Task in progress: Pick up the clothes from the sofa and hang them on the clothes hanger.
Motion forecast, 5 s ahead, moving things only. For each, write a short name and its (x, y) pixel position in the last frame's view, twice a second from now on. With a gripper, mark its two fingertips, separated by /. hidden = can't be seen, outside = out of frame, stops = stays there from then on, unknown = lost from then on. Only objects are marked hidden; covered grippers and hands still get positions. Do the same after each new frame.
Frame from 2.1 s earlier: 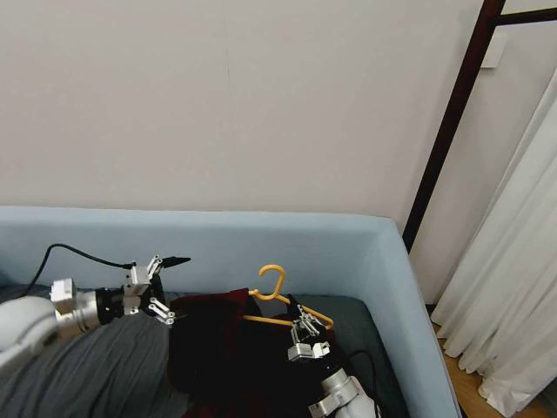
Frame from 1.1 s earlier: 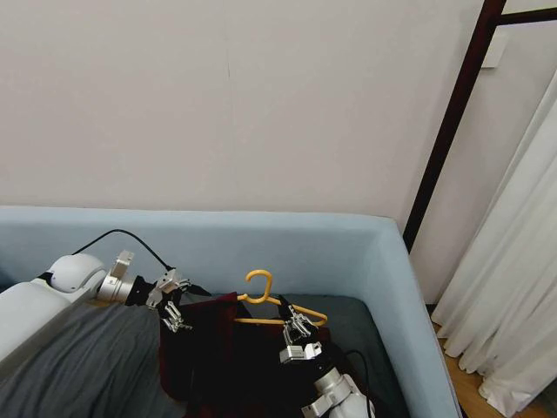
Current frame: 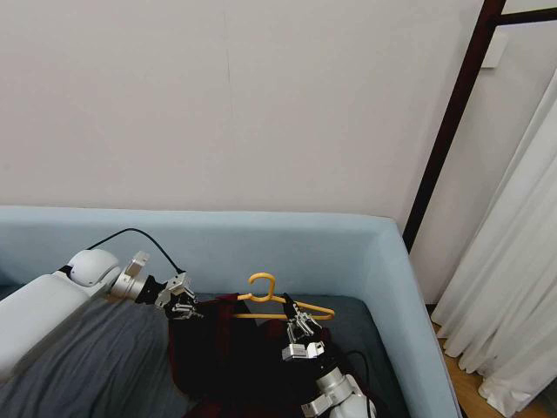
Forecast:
yellow plastic hanger: (268, 304) (261, 301) (255, 298) (253, 293) (251, 288) stops
robot's left gripper: (213, 314)/(213, 315) (211, 313)/(211, 313) (205, 312)/(205, 313) (207, 306)/(207, 306) (204, 302)/(203, 302) (202, 301)/(202, 302) (202, 302)/(202, 303) (201, 302)/(201, 303) (200, 305)/(200, 306) (204, 310)/(204, 311) (200, 305)/(200, 306)
robot's right gripper: (286, 298)/(285, 299) (272, 318)/(259, 333) (312, 331)/(298, 357) (314, 323)/(307, 348) (316, 323)/(311, 341) (319, 329)/(316, 350) (313, 336)/(313, 342) (313, 341)/(313, 342) (322, 333)/(322, 333) (326, 333)/(324, 338) (293, 355)/(283, 378)

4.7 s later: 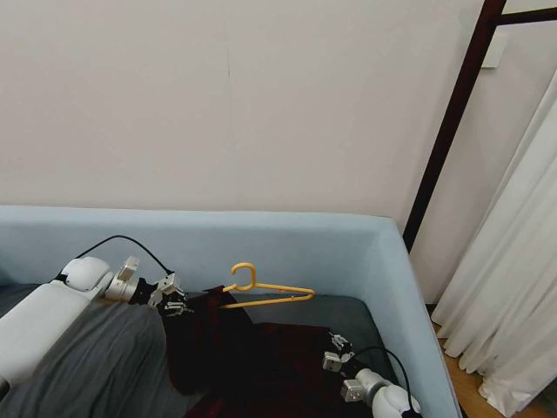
yellow plastic hanger: (249, 293) (246, 287) (244, 288) (246, 288) (252, 289) (251, 288) (252, 280) (265, 277) (284, 274) (287, 269) (293, 257)
dark red shirt: (259, 365) (258, 363) (257, 363) (258, 363) (259, 364) (259, 363) (265, 358) (278, 354) (289, 345) (290, 340) (296, 333)
robot's left gripper: (202, 308)/(202, 309) (201, 304)/(201, 305) (198, 306)/(198, 306) (201, 305)/(200, 305) (205, 305)/(205, 305) (203, 305)/(203, 305) (206, 296)/(206, 296) (214, 294)/(214, 294) (229, 282)/(228, 282) (235, 273)/(235, 274) (242, 258)/(241, 259)
robot's right gripper: (324, 332)/(321, 343) (282, 363)/(265, 389) (277, 358)/(255, 380) (284, 350)/(259, 360) (273, 350)/(259, 355) (265, 353)/(262, 354) (290, 331)/(290, 331) (313, 320)/(313, 320) (354, 287)/(354, 287) (365, 264)/(365, 264) (372, 257)/(372, 257)

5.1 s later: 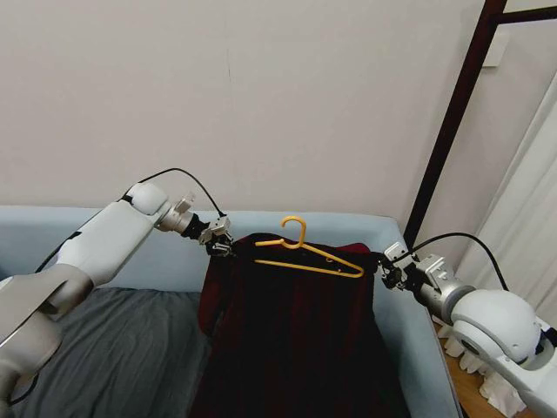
yellow plastic hanger: (295, 254) (309, 252) (318, 241) (327, 231) (336, 220) (327, 214) (316, 207) (321, 207) (326, 207) stops
dark red shirt: (297, 332) (305, 328) (313, 324) (321, 320) (329, 315) (325, 311) (319, 307) (322, 307) stops
robot's left gripper: (246, 257)/(246, 257) (258, 252)/(258, 252) (257, 249)/(257, 249) (271, 240)/(271, 241) (292, 235)/(292, 236) (282, 229)/(282, 229) (275, 228)/(275, 228) (275, 227)/(275, 227) (282, 226)/(282, 227) (286, 226)/(286, 226) (288, 226)/(288, 227)
robot's right gripper: (372, 254)/(372, 254) (380, 247)/(380, 247) (395, 235)/(395, 235) (380, 230)/(380, 230) (376, 237)/(375, 237) (375, 224)/(375, 225) (339, 205)/(325, 207) (389, 200)/(349, 213) (394, 210)/(357, 220) (385, 216)/(369, 221) (354, 213)/(354, 213)

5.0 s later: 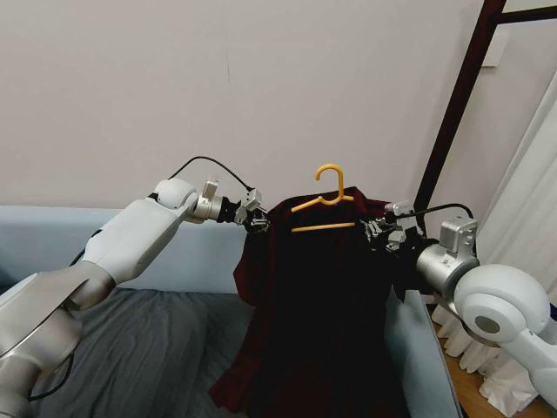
yellow plastic hanger: (331, 207) (339, 204) (336, 206) (333, 207) (331, 208) (333, 217) (339, 222) (342, 227) (338, 230) (331, 219) (328, 211)
dark red shirt: (324, 306) (329, 300) (327, 302) (326, 304) (325, 304) (326, 310) (331, 312) (334, 315) (331, 317) (328, 310) (327, 305)
robot's left gripper: (288, 226)/(288, 227) (294, 223)/(294, 223) (293, 225)/(293, 226) (288, 224)/(288, 225) (286, 224)/(286, 225) (285, 232)/(285, 232) (293, 235)/(293, 235) (294, 237)/(294, 237) (294, 237)/(294, 238) (296, 220)/(294, 232) (278, 184)/(278, 211)
robot's right gripper: (354, 213)/(354, 213) (340, 222)/(337, 223) (359, 206)/(340, 211) (392, 202)/(354, 214) (409, 207)/(374, 224) (415, 205)/(389, 224) (401, 221)/(383, 237) (390, 234)/(384, 241) (379, 245)/(377, 247) (370, 236)/(369, 238) (367, 231)/(365, 233)

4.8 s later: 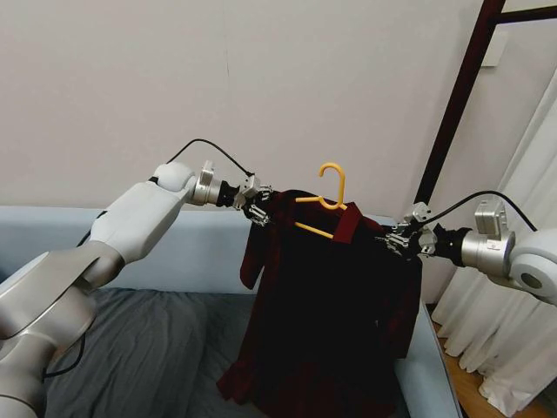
yellow plastic hanger: (329, 212) (326, 211) (322, 209) (319, 206) (316, 206) (317, 206) (317, 206) (322, 198) (332, 175) (342, 153) hidden
dark red shirt: (327, 306) (326, 305) (324, 304) (323, 302) (322, 301) (323, 301) (323, 301) (326, 294) (332, 276) (338, 259) (389, 244)
robot's left gripper: (289, 202)/(288, 223) (261, 170)/(264, 197) (222, 170)/(241, 181) (221, 213)/(248, 222) (243, 204)/(257, 208) (259, 204)/(261, 205) (282, 200)/(282, 200) (303, 220)/(304, 220) (283, 216)/(287, 218) (241, 205)/(263, 213) (201, 209)/(232, 217)
robot's right gripper: (369, 230)/(367, 232) (364, 230)/(363, 232) (360, 224)/(359, 226) (357, 220)/(355, 222) (355, 221)/(353, 223) (354, 222)/(352, 225) (352, 226)/(350, 228) (357, 220)/(355, 222) (359, 207)/(357, 209) (379, 174)/(376, 175) (453, 132)/(449, 133)

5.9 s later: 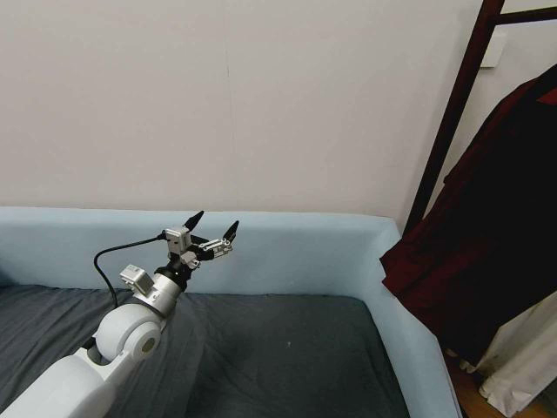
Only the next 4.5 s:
yellow plastic hanger: hidden hidden (526, 84) (518, 81) (506, 78) (509, 63) (516, 42) (516, 39) (512, 43) (509, 46)
dark red shirt: (500, 220) (499, 223) (489, 203) (478, 184) (468, 179) (469, 175) (468, 157) (465, 151) (464, 154) (462, 156)
robot's left gripper: (204, 213)/(235, 221) (205, 220)/(236, 228) (204, 226)/(233, 232) (199, 227)/(228, 233) (199, 227)/(228, 233) (201, 229)/(230, 235) (196, 230)/(225, 236) stops
robot's right gripper: outside outside (548, 111)/(544, 111) (538, 78)/(533, 79) (515, 96)/(510, 97) (529, 58)/(524, 59) (526, 50)/(521, 51) (519, 41)/(514, 41) (510, 56)/(506, 57) (511, 67)/(500, 68)

